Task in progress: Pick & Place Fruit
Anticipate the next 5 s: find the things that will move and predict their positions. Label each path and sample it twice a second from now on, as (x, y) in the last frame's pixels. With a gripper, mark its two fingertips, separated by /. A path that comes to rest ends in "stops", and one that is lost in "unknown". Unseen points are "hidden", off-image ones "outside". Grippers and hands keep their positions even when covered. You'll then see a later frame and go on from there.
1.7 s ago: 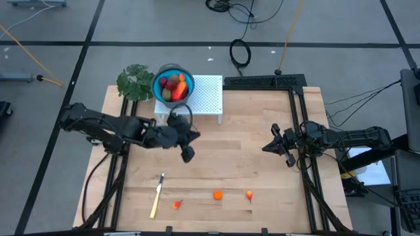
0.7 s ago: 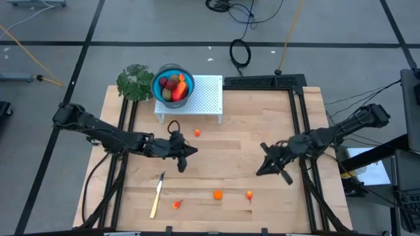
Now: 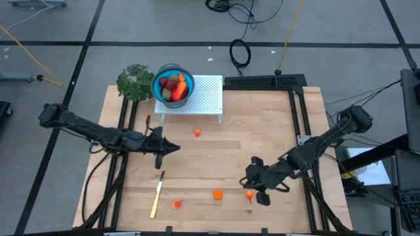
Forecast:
robot's left gripper: (181, 149)/(181, 149) (172, 147)/(172, 147) stops
robot's right gripper: (244, 188)/(244, 188) (246, 188)/(246, 188) (259, 195)/(259, 195) (253, 200)/(254, 200) (253, 200)/(258, 197) (250, 201)/(256, 198) (246, 205)/(251, 201) (246, 200)/(252, 197) (247, 198)/(254, 195) (249, 195)/(256, 192) (245, 198)/(251, 195)

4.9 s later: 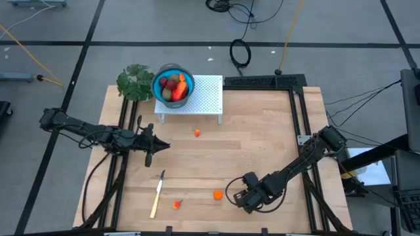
small orange-red pepper: hidden hidden hidden hidden hidden (212, 167) (208, 148) (206, 137) (205, 132) (207, 128) (207, 126)
robot's left gripper: (170, 146)/(170, 147) (170, 146)/(170, 147) (170, 146)/(170, 147) (170, 146)/(170, 147) (171, 145)/(171, 146) (171, 143)/(171, 143) (175, 133)/(175, 134) (186, 132)/(187, 137) (199, 127)/(202, 136) (203, 123)/(207, 132) (203, 121)/(208, 129)
robot's right gripper: (245, 198)/(252, 195) (244, 199)/(250, 196) (244, 198)/(250, 195) (242, 195)/(245, 194) (224, 191)/(226, 189) (210, 170)/(211, 166) (208, 150)/(208, 146) (203, 136)/(203, 132) (204, 132)/(204, 128) (206, 128)/(206, 125) (206, 126)/(206, 122)

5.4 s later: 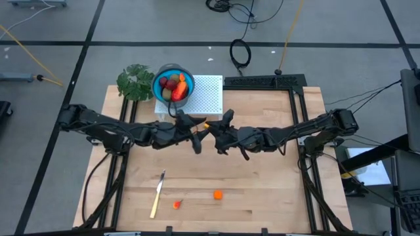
small orange-red pepper: (207, 126) (207, 125) (207, 124) (207, 124) (205, 123) (192, 102) (181, 86) (178, 91) (176, 92) hidden hidden
robot's left gripper: (207, 119)/(212, 128) (208, 118)/(214, 128) (209, 121)/(212, 125) (209, 121)/(212, 125) (207, 119)/(210, 123) (195, 97)/(198, 101) (179, 81)/(183, 84) (175, 89)/(179, 91) (178, 94)/(182, 96) (176, 95)/(180, 97) (173, 91)/(180, 94)
robot's right gripper: (206, 126)/(206, 122) (207, 124)/(207, 121) (207, 124)/(208, 121) (208, 127)/(209, 124) (208, 131)/(210, 123) (218, 137)/(221, 129) (220, 141)/(222, 134) stops

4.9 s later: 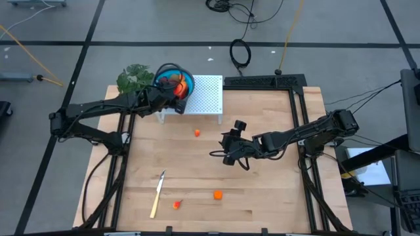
robot's left gripper: (174, 93)/(180, 96) (172, 87)/(179, 91) (181, 115)/(182, 116) (190, 140)/(190, 140) (195, 146)/(196, 147) (199, 142)/(201, 144) (197, 134)/(203, 138) (196, 133)/(203, 137) stops
robot's right gripper: (219, 141)/(222, 134) (219, 141)/(222, 134) (219, 141)/(222, 134) (219, 141)/(222, 134) (220, 144)/(222, 138) (226, 157)/(226, 153) (228, 159)/(228, 159) (238, 154)/(238, 154) (254, 154)/(254, 154) (257, 153)/(257, 153) (257, 153)/(257, 153)

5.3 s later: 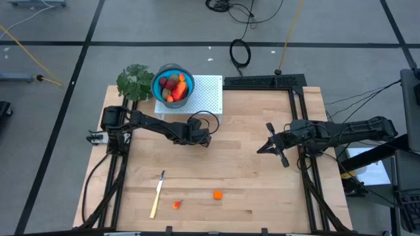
small orange-yellow pepper: hidden hidden hidden (211, 145) (213, 150) (205, 148) (211, 111) (205, 101) (199, 91) (190, 80) (185, 79)
robot's left gripper: (195, 131)/(202, 135) (197, 134)/(200, 135) (200, 141)/(203, 143) (213, 144)/(213, 148) (218, 150)/(216, 155) (210, 153)/(207, 158) (215, 111)/(214, 112) (214, 97)/(213, 96) (211, 97)/(212, 97) (191, 81)/(193, 82) (183, 77)/(186, 79)

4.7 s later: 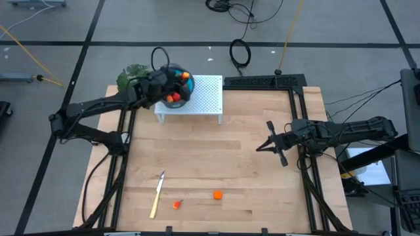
small orange-yellow pepper: (185, 76) (184, 81) (184, 82) (183, 85) (182, 88) (185, 94) stops
robot's left gripper: (186, 76)/(188, 78) (184, 81)/(187, 83) (184, 82)/(187, 85) (184, 85)/(186, 87) (184, 85)/(189, 90) (184, 81)/(190, 87) (191, 89)/(196, 97) (200, 117)/(203, 127) (210, 153)/(210, 164) (195, 189)/(196, 198) (179, 206)/(179, 212)
robot's right gripper: (256, 151)/(256, 151) (255, 149)/(255, 149) (255, 149)/(255, 149) (255, 149)/(255, 149) (256, 148)/(256, 148) (261, 148)/(261, 148) (266, 147)/(266, 147) stops

